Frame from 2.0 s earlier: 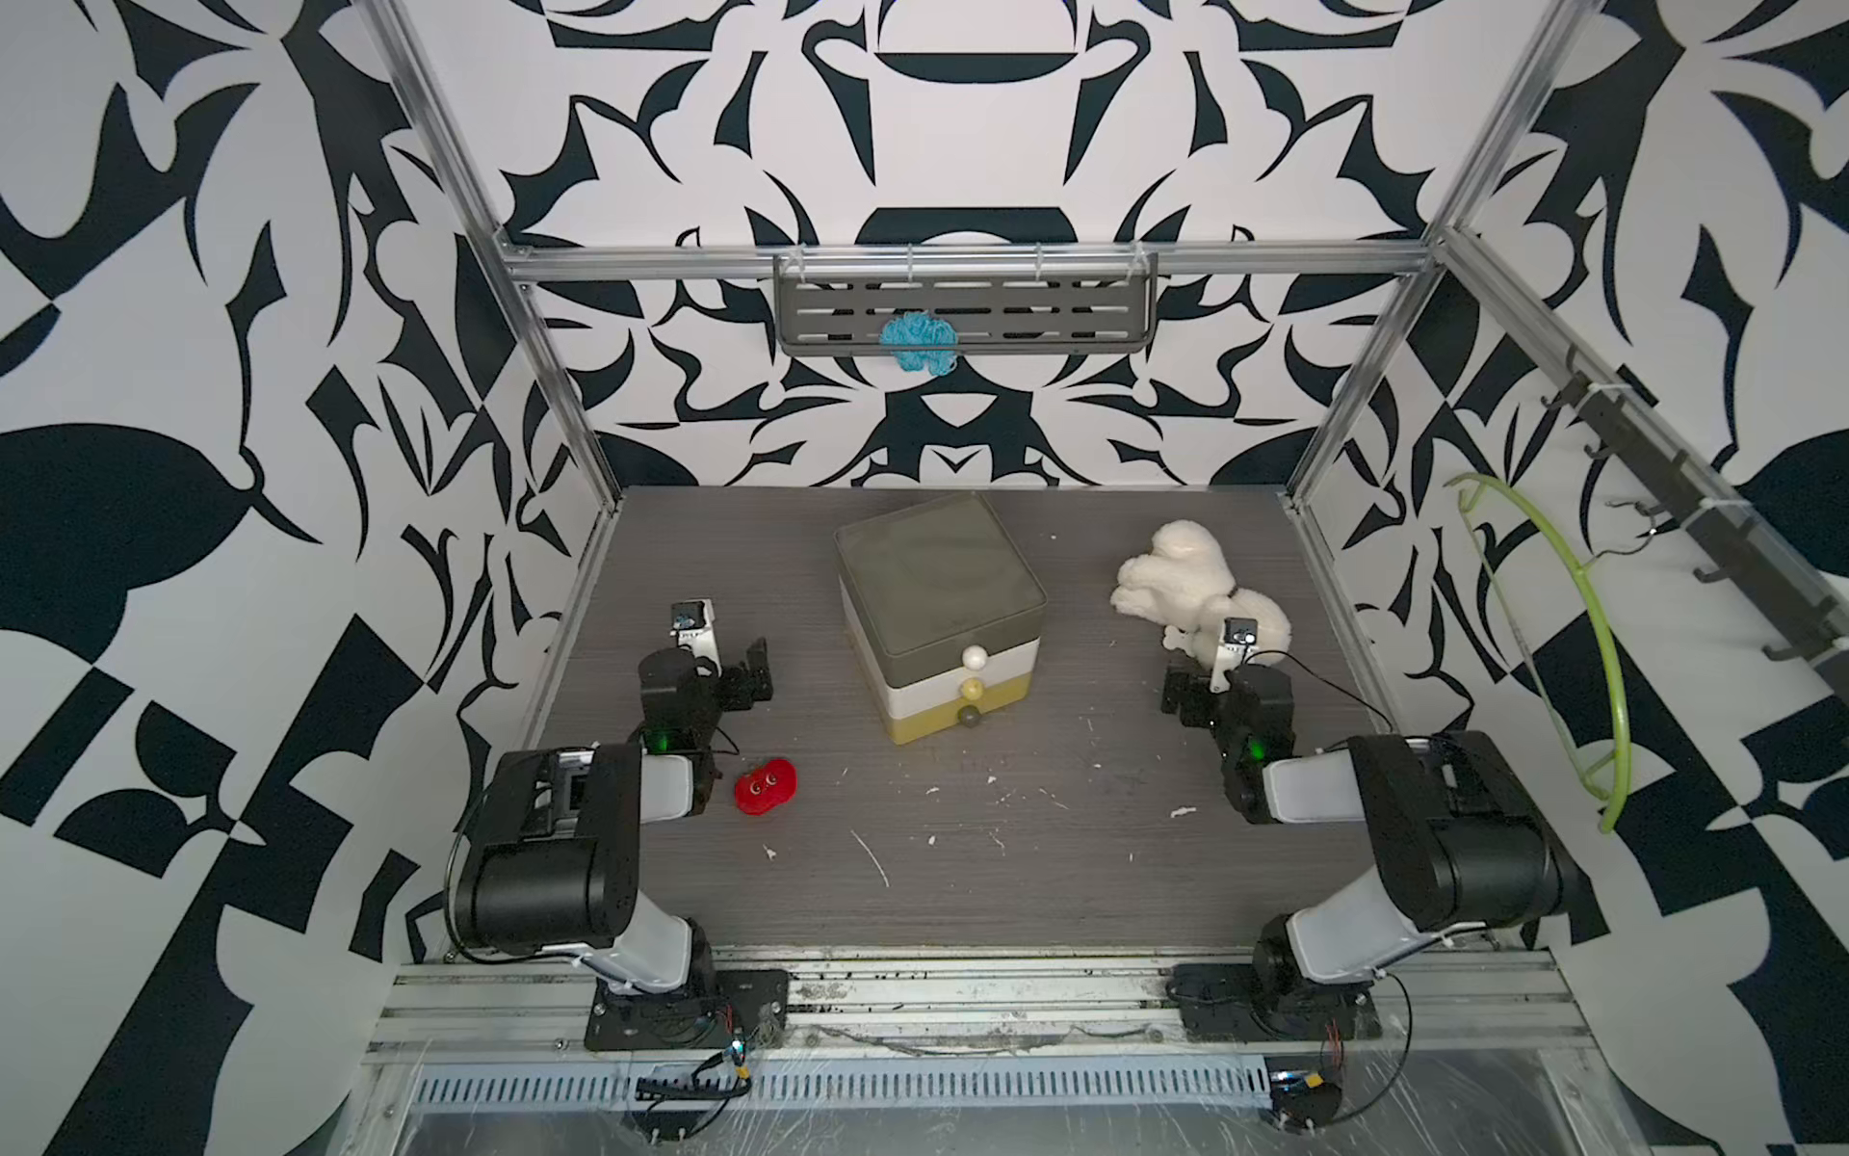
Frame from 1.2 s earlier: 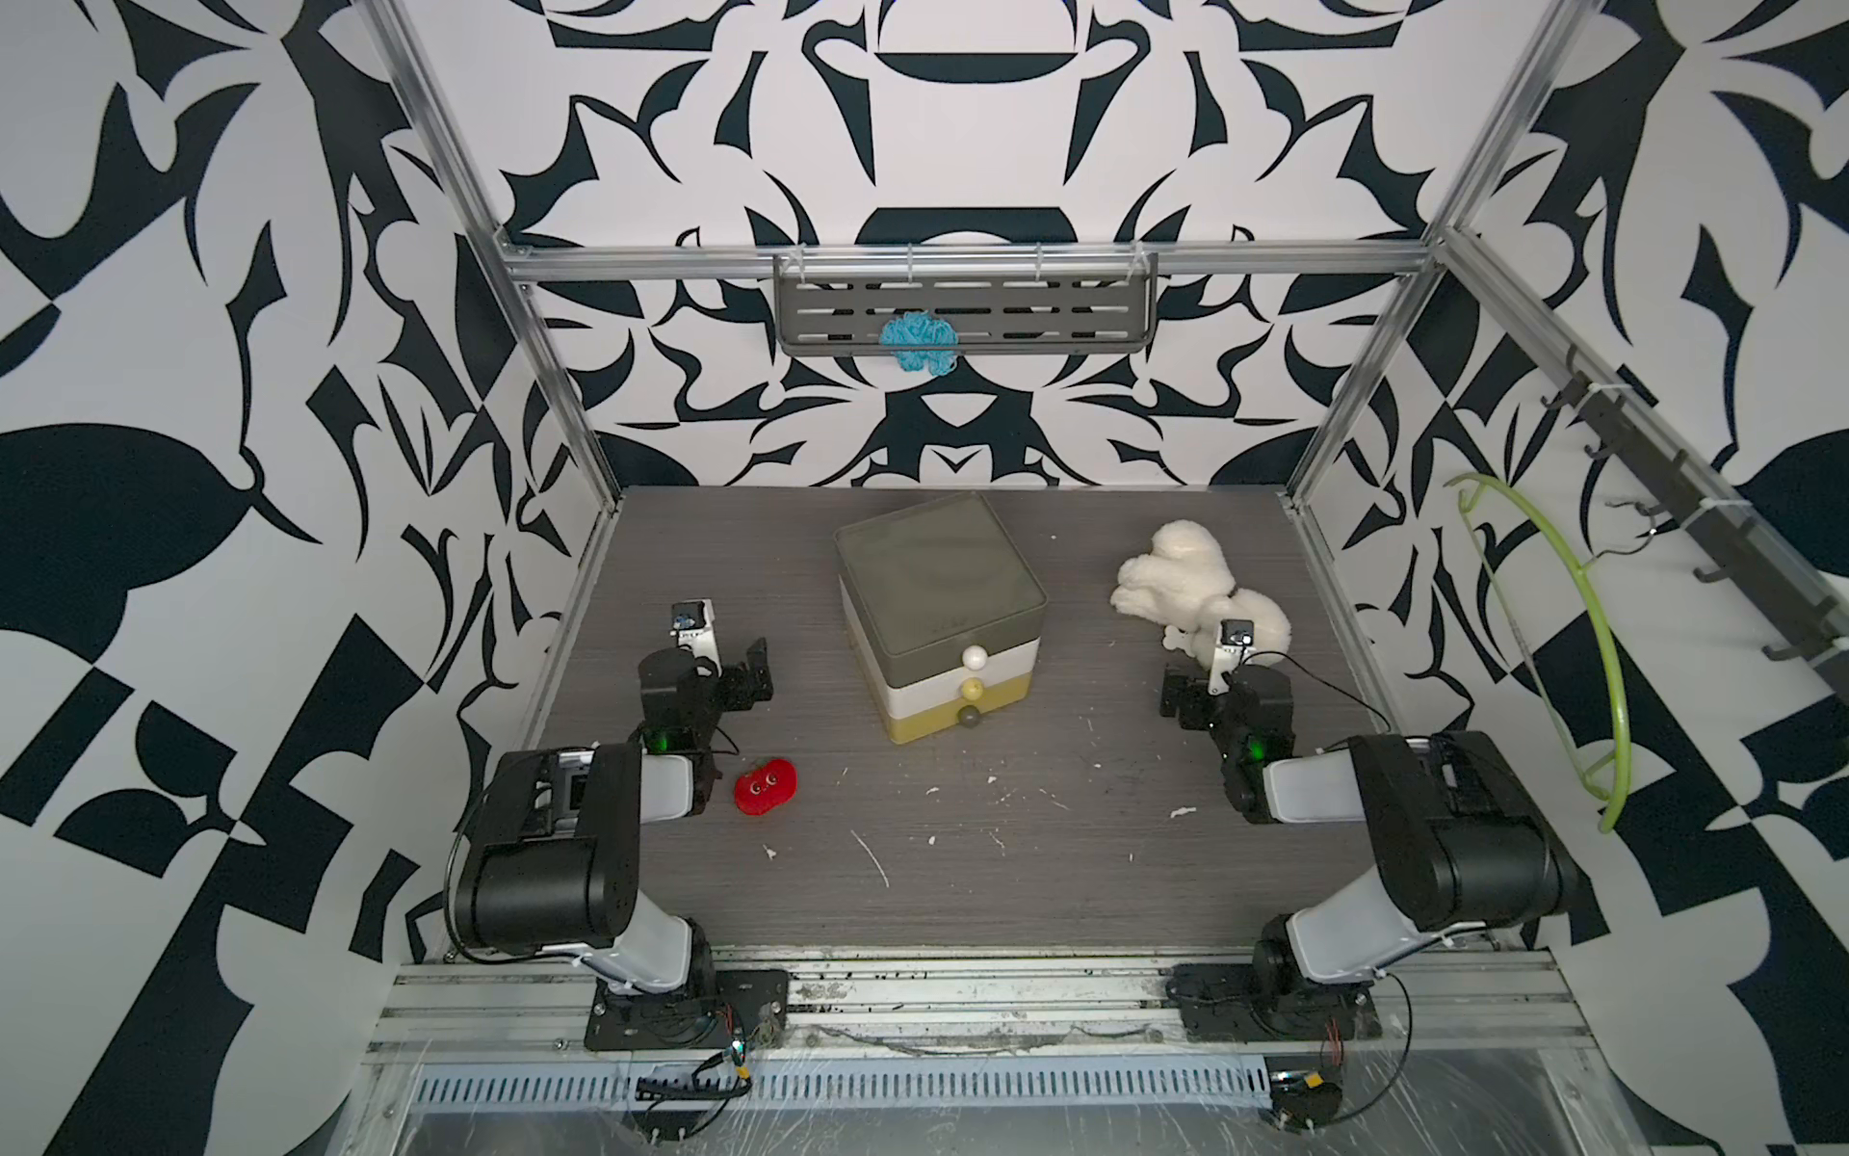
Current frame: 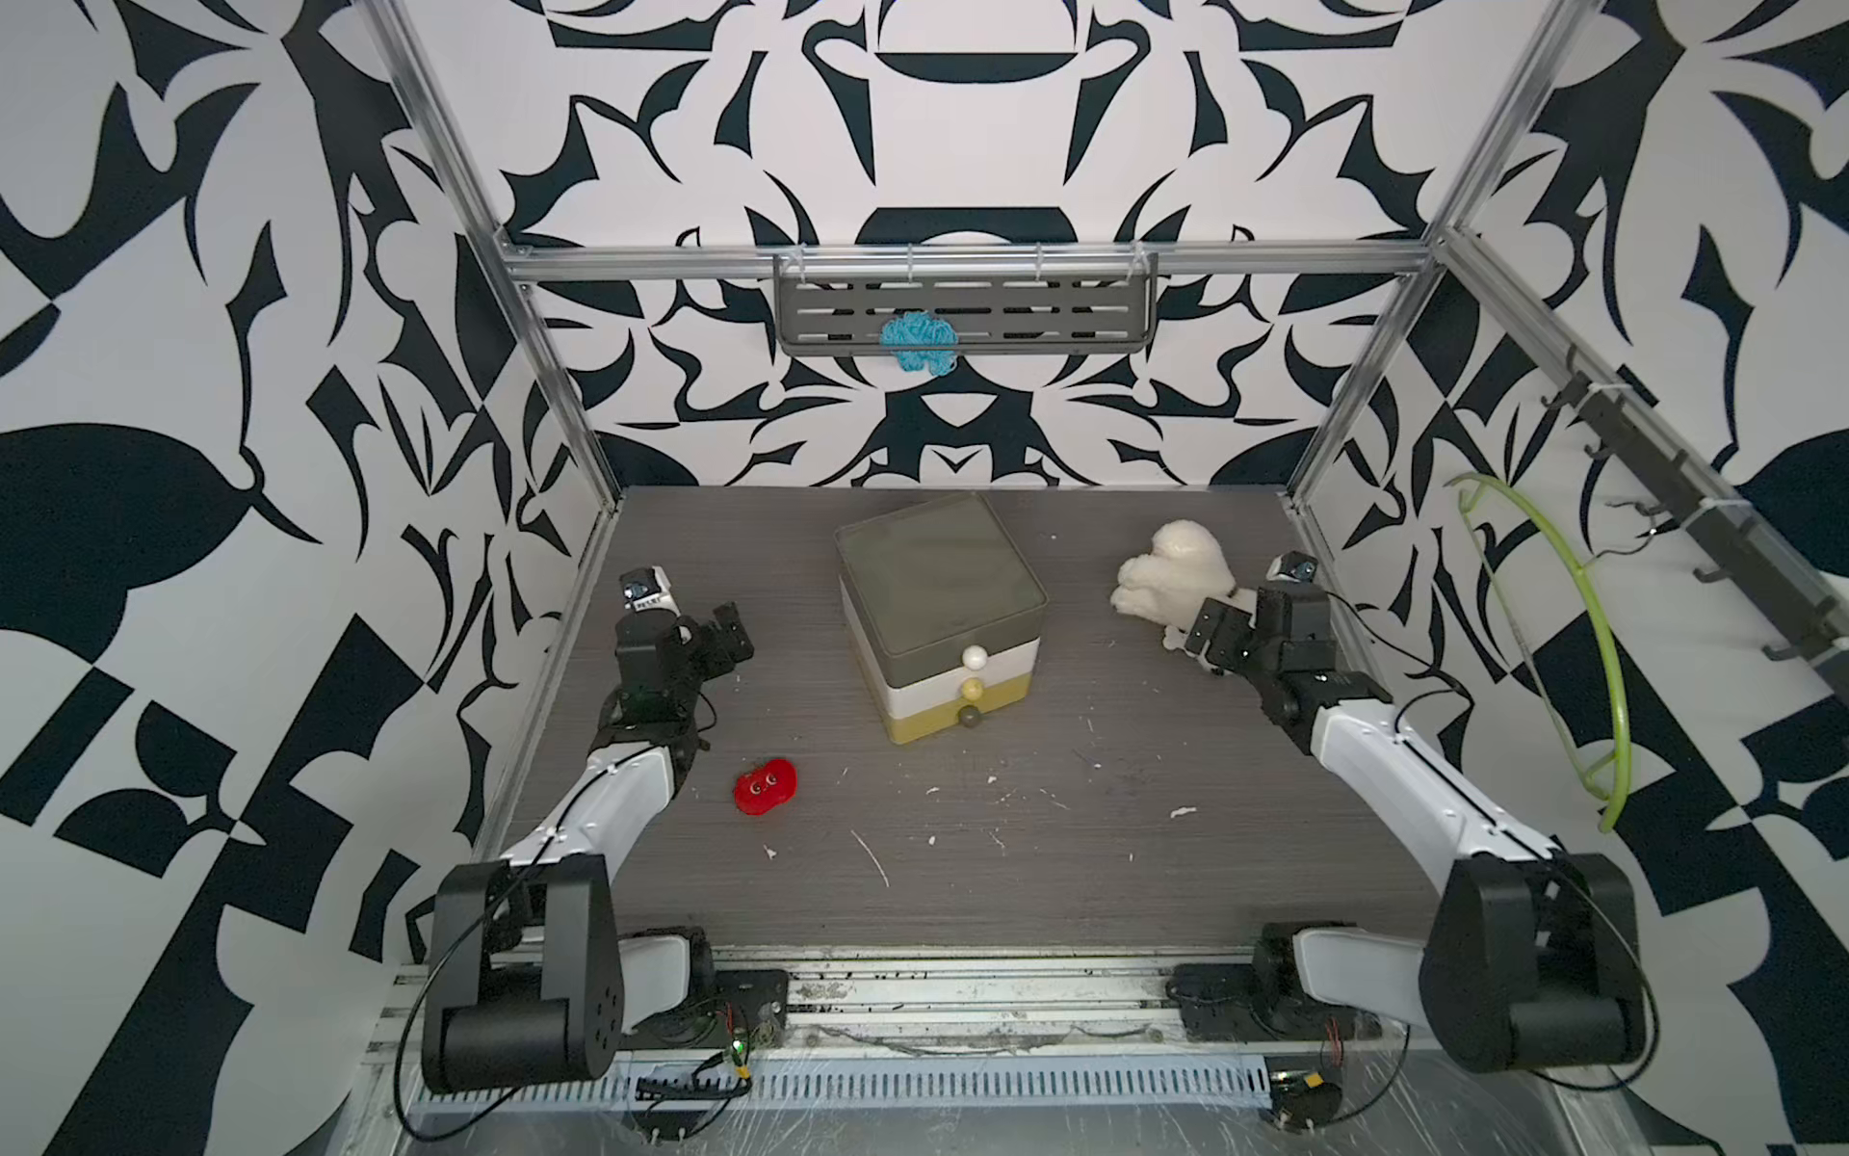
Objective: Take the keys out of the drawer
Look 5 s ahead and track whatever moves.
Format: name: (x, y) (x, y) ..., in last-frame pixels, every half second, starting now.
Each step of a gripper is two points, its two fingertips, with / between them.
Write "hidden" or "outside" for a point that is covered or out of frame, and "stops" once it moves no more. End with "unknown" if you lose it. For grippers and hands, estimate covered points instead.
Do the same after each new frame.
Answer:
left gripper: (731, 604)/(722, 616) (754, 593)/(734, 593) (809, 602)/(773, 593) (839, 601)/(796, 578) (845, 593)/(802, 565) stops
right gripper: (1202, 607)/(1193, 636) (1161, 580)/(1164, 606) (1086, 585)/(1105, 607) (1025, 590)/(1065, 612) (1007, 595)/(1061, 631) (997, 591)/(1051, 642) (982, 587)/(1034, 642) (976, 578)/(1029, 633) (979, 578)/(1031, 630) (987, 552)/(1036, 604) (997, 556)/(1043, 605)

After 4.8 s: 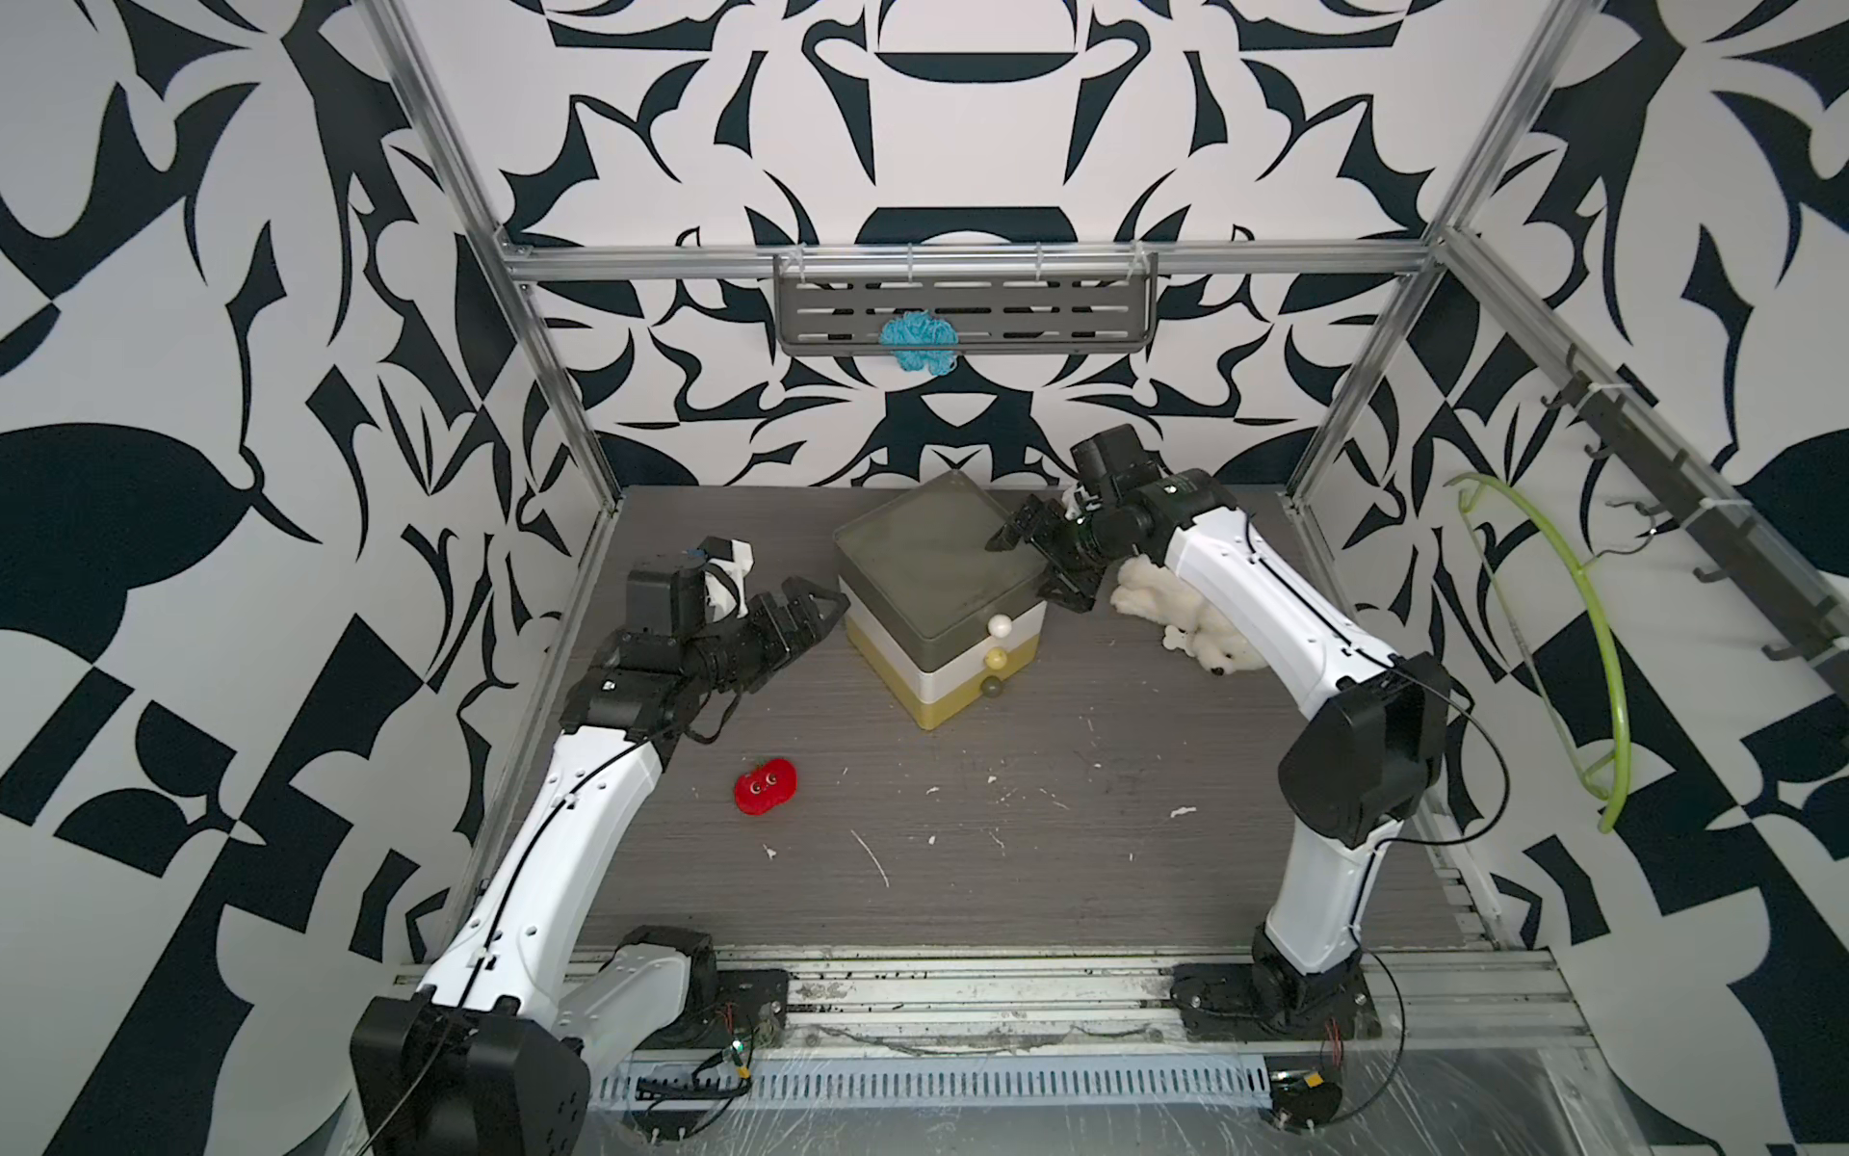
olive drawer with white knob: (948, 578) (950, 577) (952, 576) (953, 575) (953, 575) (953, 575) (953, 575) (963, 585) (992, 614) (1021, 643) (1034, 655)
keys with blue tag: hidden hidden hidden hidden hidden hidden hidden hidden (1005, 604) (1025, 626) (1036, 638)
keys with blue tag: hidden hidden hidden hidden hidden hidden hidden hidden (998, 629) (1024, 660) (1036, 673)
left gripper: (846, 601)/(800, 578) (863, 582)/(820, 555) (879, 562)/(839, 532) (901, 548)/(864, 515) (935, 544)/(901, 509) (965, 540)/(934, 503) stops
right gripper: (988, 543)/(1037, 595) (1006, 572)/(1049, 617) (1025, 600)/(1061, 639) (1031, 617)/(1061, 651) (1013, 613)/(1037, 643) (997, 611)/(1016, 635) (997, 616)/(1008, 633) (1006, 626)/(1017, 643) (1032, 657)/(1044, 675) (1059, 691)/(1070, 709) (1071, 710)/(1083, 724)

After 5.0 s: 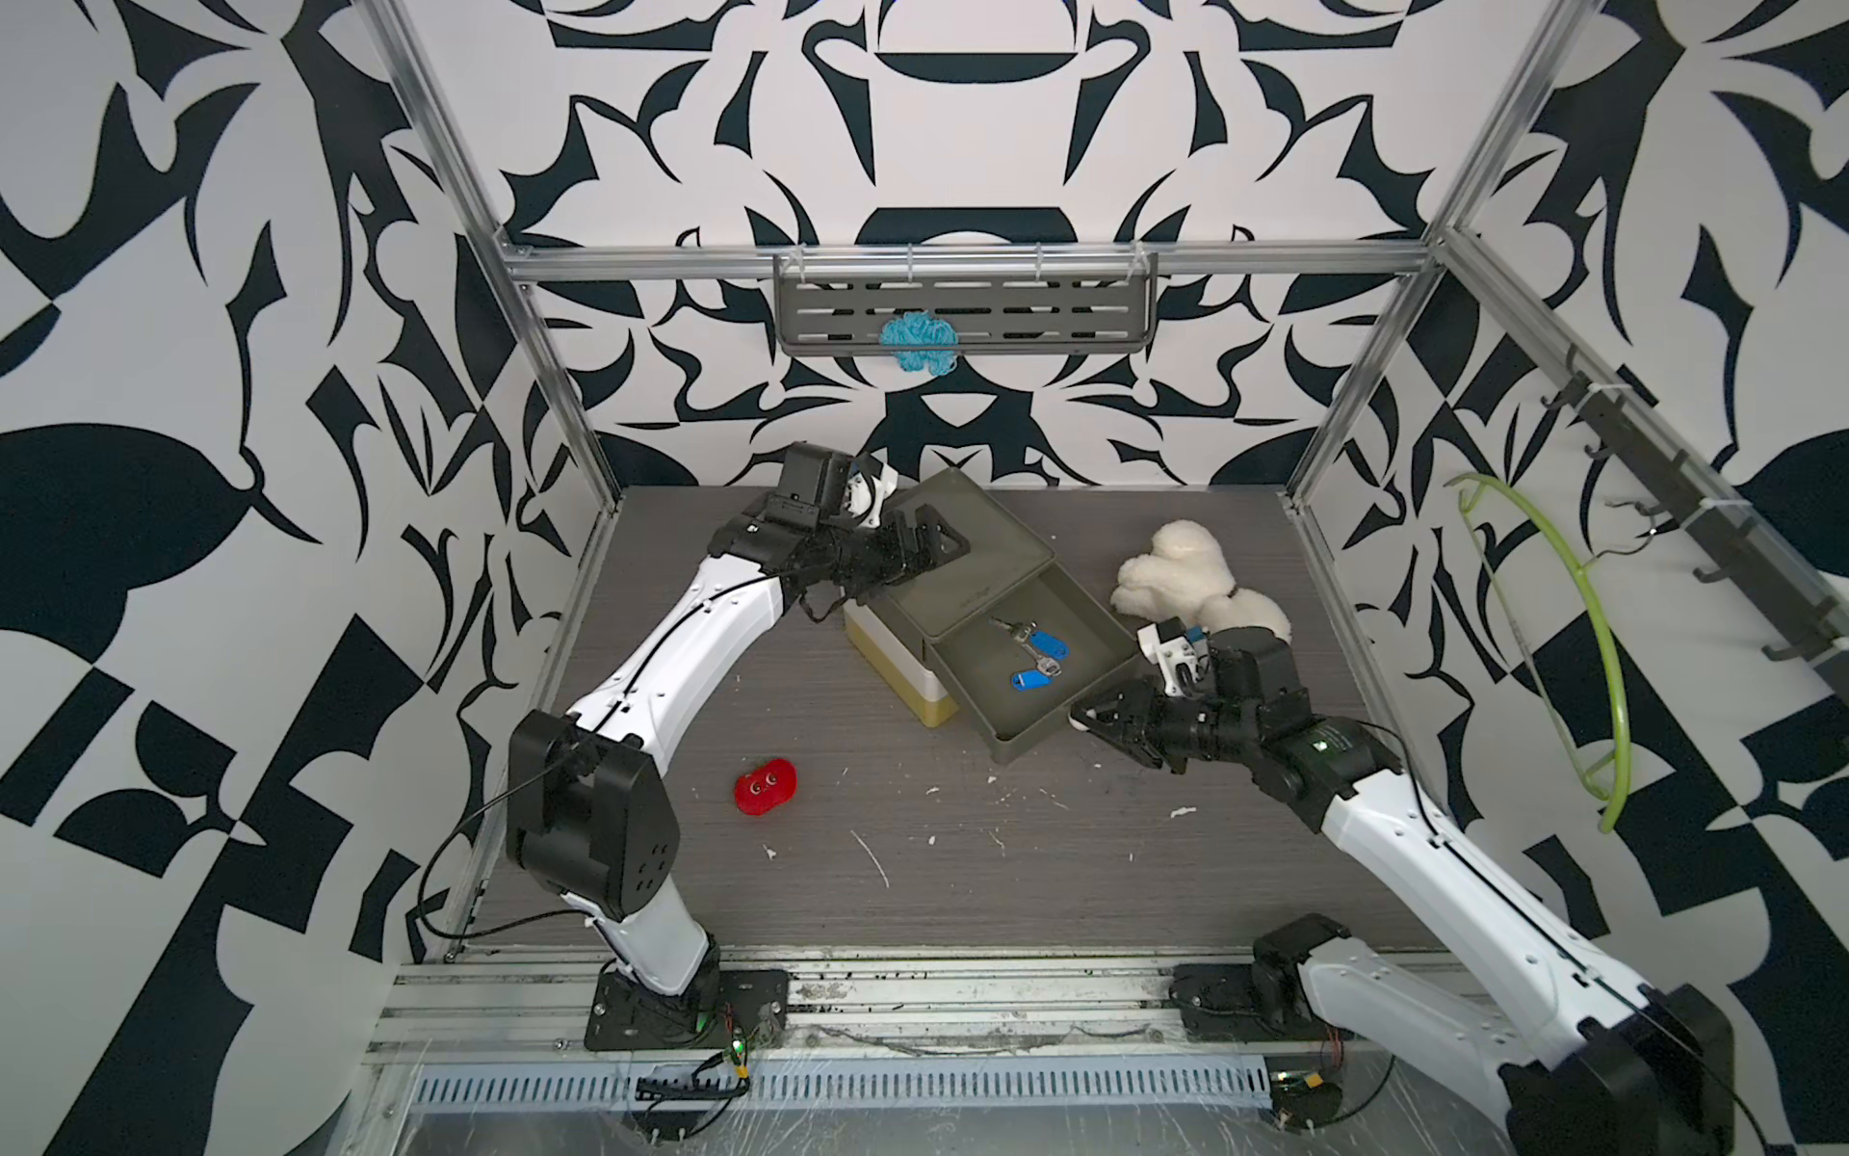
left gripper: (968, 546)/(936, 509) (968, 546)/(936, 509) (966, 545)/(936, 507) (958, 551)/(927, 515) (929, 584)/(892, 556) (923, 602)/(887, 579) stops
right gripper: (1072, 711)/(1083, 725) (1081, 711)/(1095, 728) (1100, 701)/(1121, 723) (1106, 676)/(1131, 701) (1064, 611)/(1088, 628) (1042, 630)/(1069, 645) (1028, 640)/(1057, 655) (1026, 636)/(1057, 653) (1026, 630)/(1057, 645) (1033, 626)/(1054, 637) (1042, 618)/(1053, 627)

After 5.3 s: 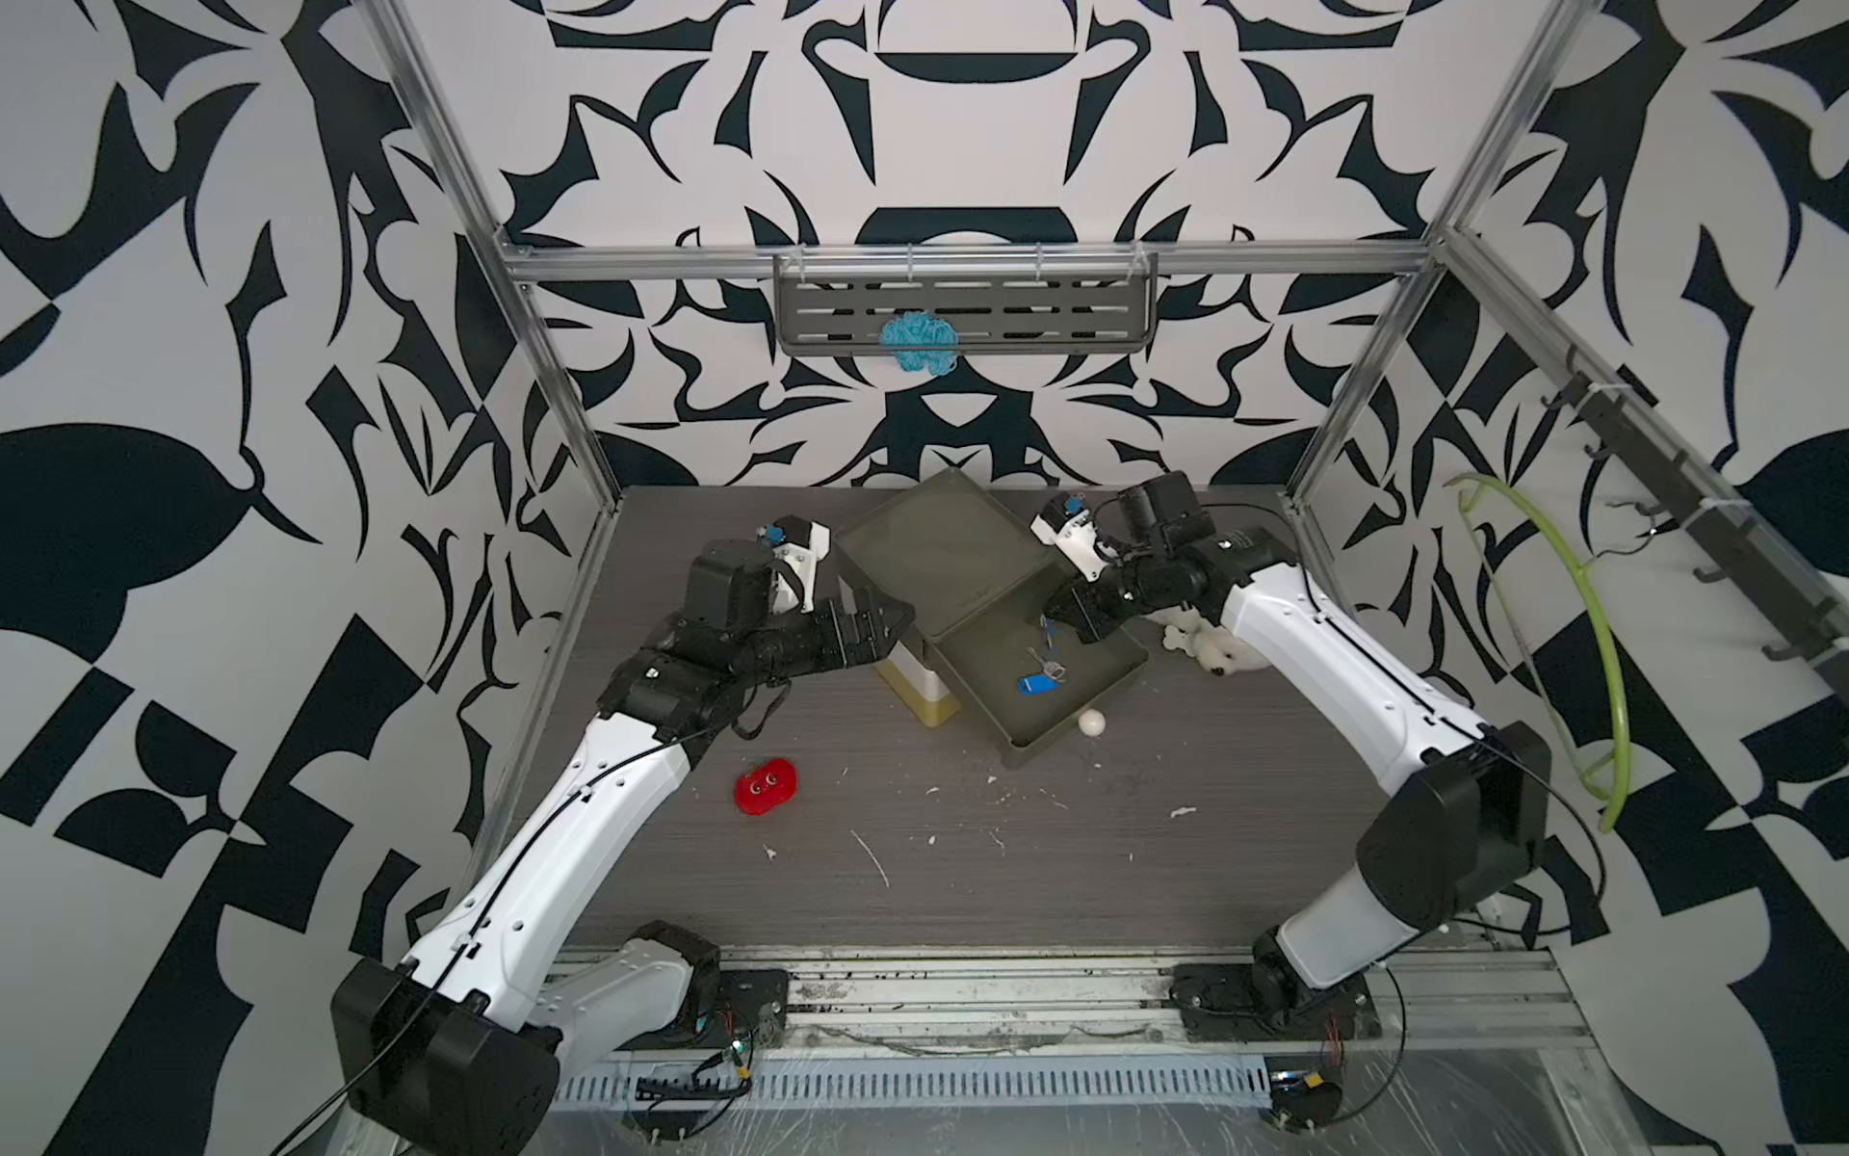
keys with blue tag: (1049, 627) (1037, 603) (1077, 585) (1109, 575) hidden hidden (1204, 748) (1198, 758) stops
left gripper: (913, 613)/(878, 592) (923, 608)/(888, 590) (946, 617)/(910, 599) (976, 630)/(940, 612) (1014, 644)/(979, 625) (1045, 655)/(1011, 639) (1063, 662)/(1032, 646) (1076, 660)/(1048, 639) (1087, 659)/(1060, 633) stops
right gripper: (1046, 610)/(1054, 618) (1039, 581)/(1047, 590) (1082, 560)/(1089, 571) (1146, 573)/(1152, 585) (1209, 633)/(1215, 645) (1205, 686)/(1213, 698) (1193, 724)/(1205, 736) (1190, 731)/(1205, 748) (1188, 736)/(1206, 757) (1193, 730)/(1215, 757) (1198, 724)/(1223, 757)

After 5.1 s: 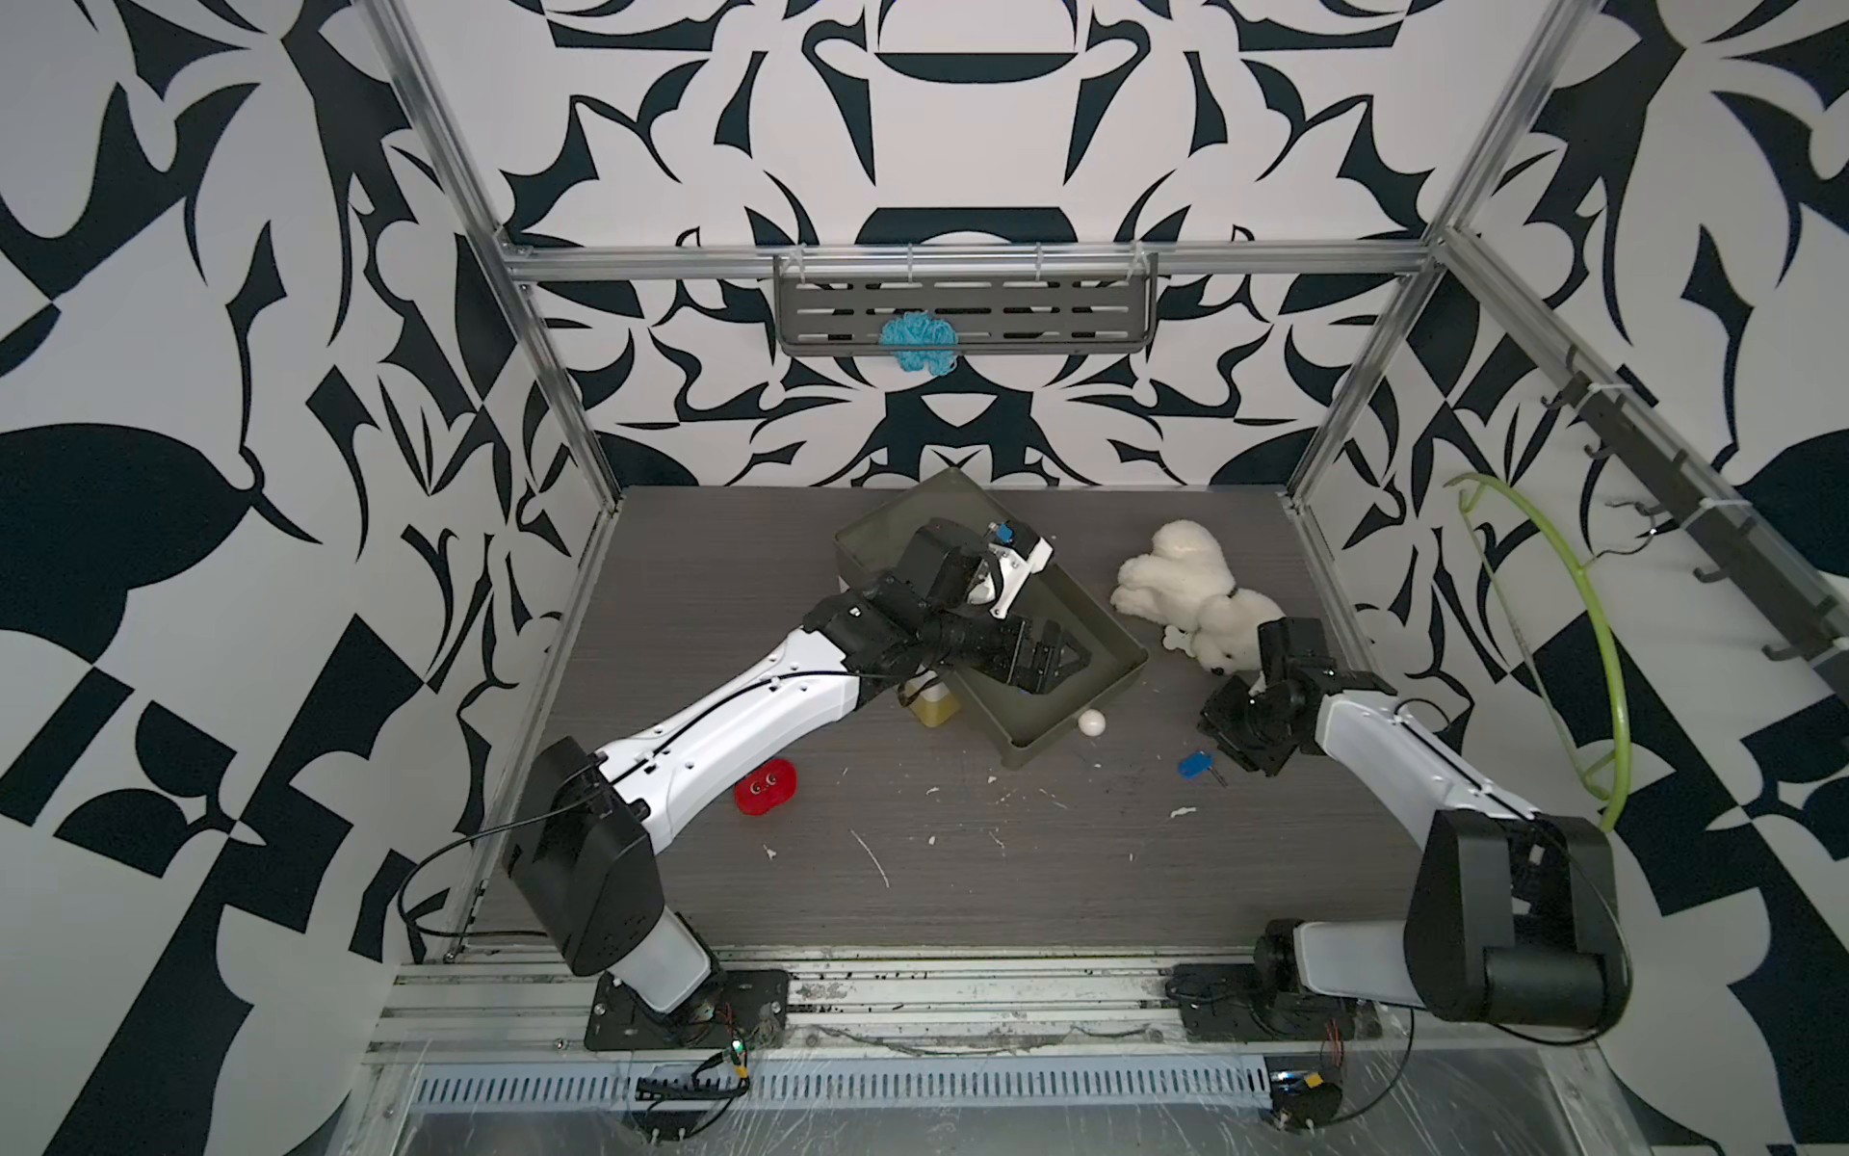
left gripper: (1089, 659)/(1063, 633) (1086, 657)/(1065, 630) (1083, 656)/(1066, 627) (1074, 667)/(1068, 638) (1067, 676)/(1068, 648) (1063, 681)/(1067, 657) (1058, 684)/(1065, 664) (1053, 682)/(1061, 669) stops
right gripper: (1199, 722)/(1225, 757) (1203, 653)/(1231, 688) (1208, 584)/(1236, 618) (1199, 607)/(1231, 644) (1192, 623)/(1227, 660) (1189, 625)/(1224, 663) (1187, 627)/(1221, 665) stops

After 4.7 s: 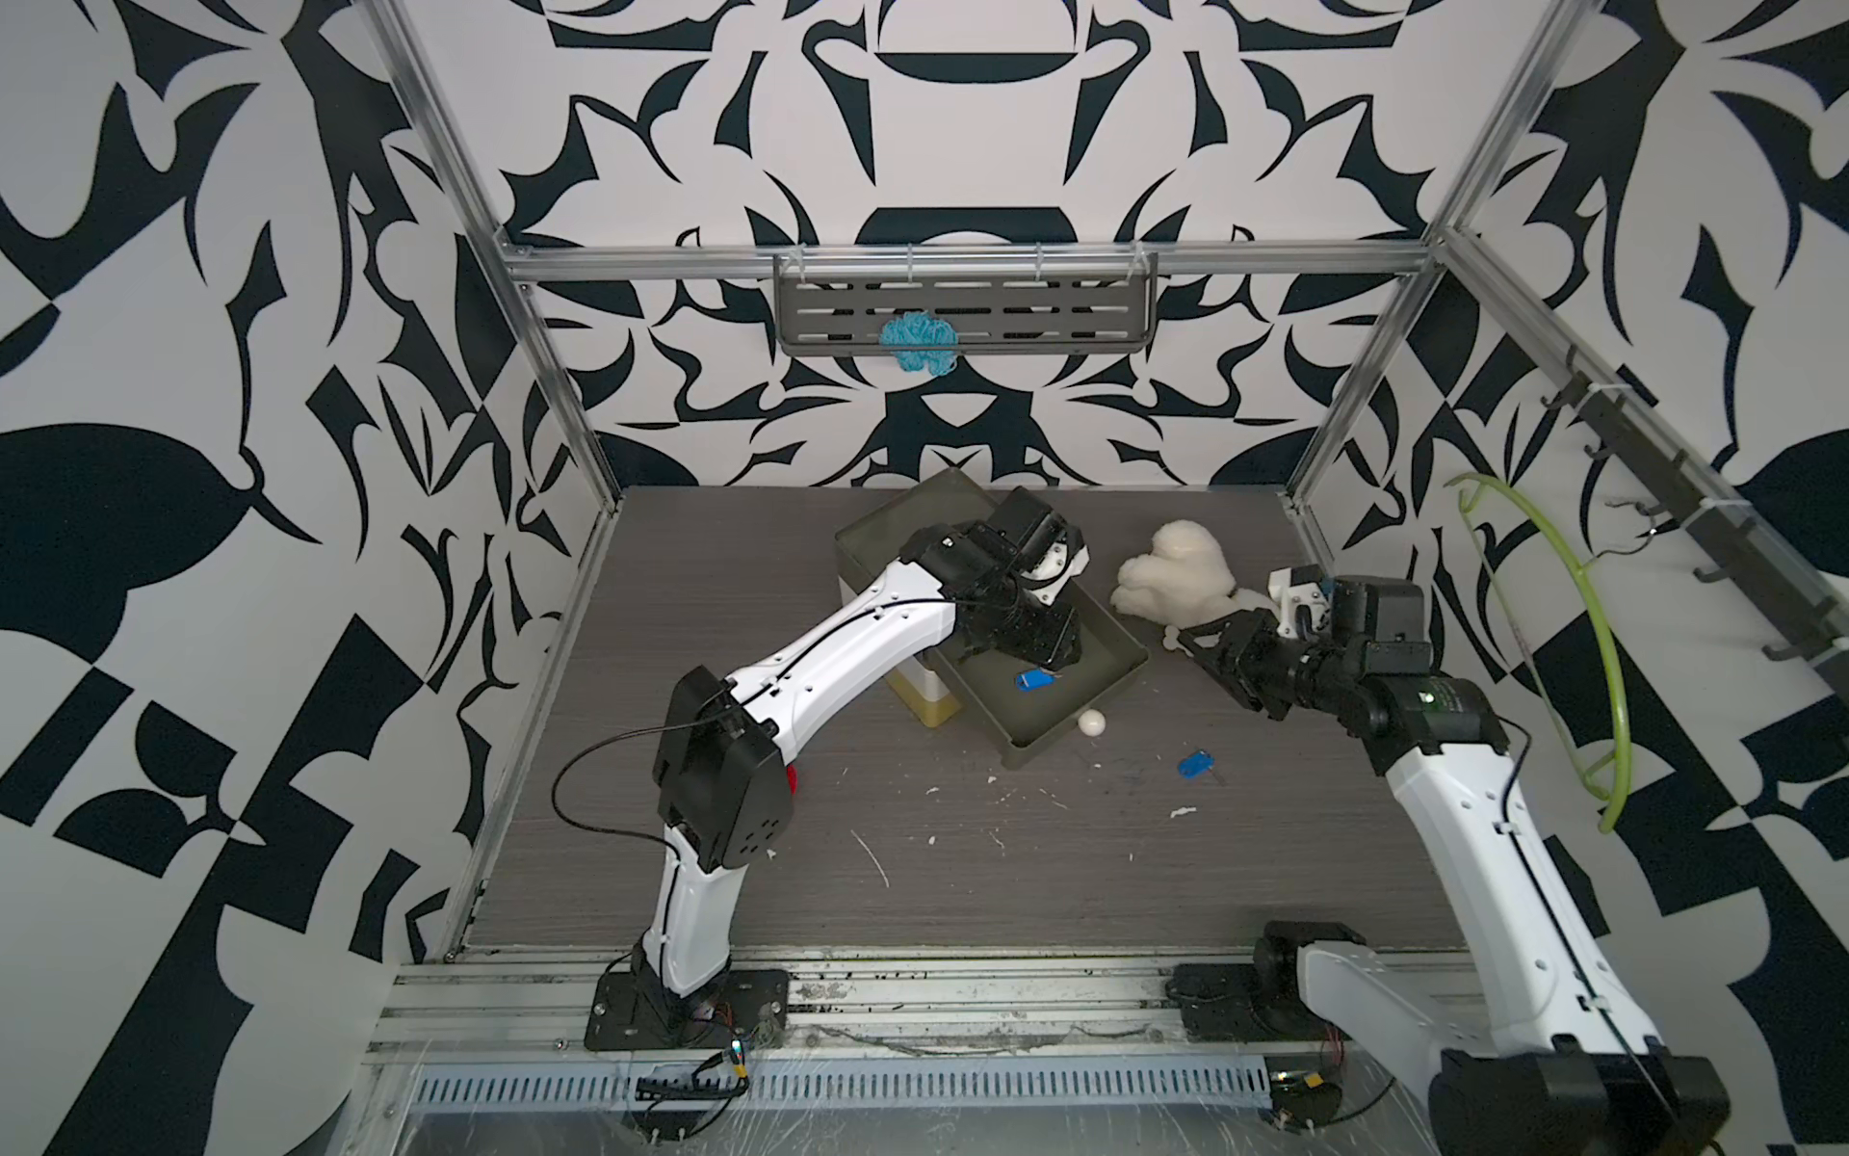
left gripper: (1052, 668)/(1078, 653) (1049, 673)/(1075, 665) (1052, 673)/(1066, 668) (1048, 667)/(1066, 654) (1044, 661)/(1066, 641) (1020, 650)/(1034, 625) (983, 636)/(981, 608) (964, 630)/(956, 601) (959, 635)/(950, 606) stops
right gripper: (1179, 633)/(1213, 668) (1176, 636)/(1211, 670) (1170, 636)/(1208, 670) (1159, 618)/(1192, 650) (1148, 600)/(1176, 630) (1113, 613)/(1136, 635) (1061, 648)/(1080, 658) (1040, 669)/(1059, 675) (1038, 679)/(1059, 684) (1046, 682)/(1059, 686) (1057, 658)/(1065, 664)

